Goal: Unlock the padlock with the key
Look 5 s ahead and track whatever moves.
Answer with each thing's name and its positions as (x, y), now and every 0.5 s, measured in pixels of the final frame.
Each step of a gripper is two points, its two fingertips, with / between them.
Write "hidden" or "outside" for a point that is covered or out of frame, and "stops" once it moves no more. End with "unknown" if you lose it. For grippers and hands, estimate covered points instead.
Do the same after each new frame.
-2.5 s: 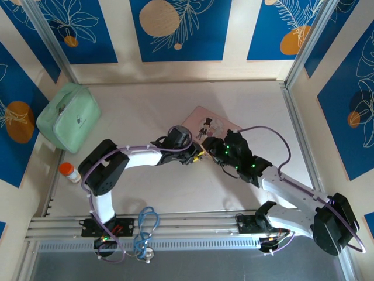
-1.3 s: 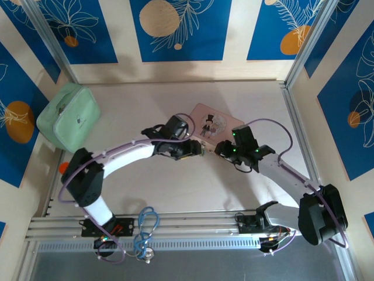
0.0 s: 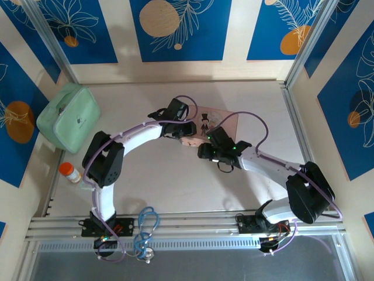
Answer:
pink tin box: (209, 128) (209, 128) (209, 128) (214, 128) (217, 129) (217, 129) (215, 131) (211, 132) (207, 133) stops
robot's left gripper: (191, 133)/(195, 132) (190, 132)/(195, 131) (183, 130)/(187, 129) (184, 130)/(187, 129) (190, 135)/(193, 134) (189, 133)/(193, 131) (183, 135)/(188, 133) (184, 137)/(189, 135) (188, 137)/(193, 134) (194, 136)/(197, 133) (193, 135)/(196, 133)
robot's right gripper: (204, 151)/(215, 153) (201, 151)/(213, 154) (203, 151)/(215, 154) (209, 154)/(211, 154) (205, 151)/(218, 153) (209, 152)/(221, 151) (218, 150)/(220, 150) (217, 154)/(220, 154) (209, 157)/(212, 157) (204, 158)/(209, 157) (207, 158)/(209, 158)

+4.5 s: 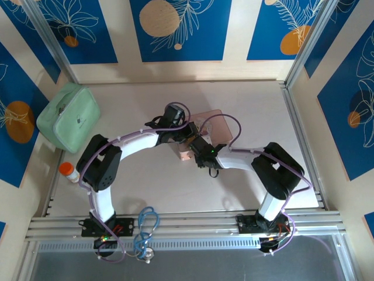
pink tin box: (204, 133) (205, 133) (207, 137) (209, 138) (210, 134) (207, 132) (202, 129) (199, 128) (196, 127) (192, 126) (191, 126)
small blue padlock: hidden hidden (211, 159) (212, 159) (214, 155) (216, 149) (217, 143) (223, 134) (228, 124) (215, 150) (206, 170)
robot's left gripper: (194, 136)/(197, 133) (193, 135)/(196, 133) (196, 135)/(199, 133) (196, 136)/(198, 134) (197, 135)/(199, 133) (196, 134)/(198, 132) (196, 134)/(198, 133) (194, 134)/(196, 133) (192, 134)/(193, 132) (185, 134)/(188, 132) (193, 155)/(196, 154)
robot's right gripper: (204, 158)/(209, 157) (207, 158)/(209, 158) (211, 162)/(213, 163) (210, 164)/(212, 165) (214, 157)/(215, 157) (218, 145)/(219, 146) (221, 144)/(222, 145) (217, 139)/(217, 140) (229, 126)/(230, 127) (210, 161)/(212, 162) (207, 168)/(215, 171)

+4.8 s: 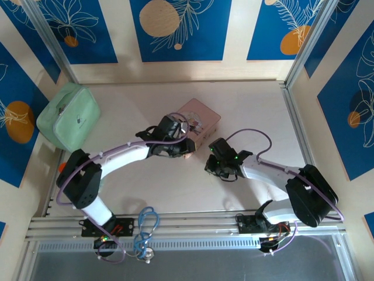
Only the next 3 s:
pink tin box: (191, 126) (191, 126) (186, 121) stops
robot's left gripper: (191, 150)/(194, 149) (190, 160)/(193, 159) (171, 148)/(176, 147) (134, 133)/(150, 128) (95, 146)/(116, 143) (100, 140)/(121, 137) (109, 134)/(129, 134)
robot's right gripper: (209, 168)/(211, 169) (213, 164)/(223, 168) (227, 155)/(237, 159) (245, 144)/(259, 149) (260, 144)/(276, 149) (240, 131)/(258, 132) (237, 131)/(255, 130)

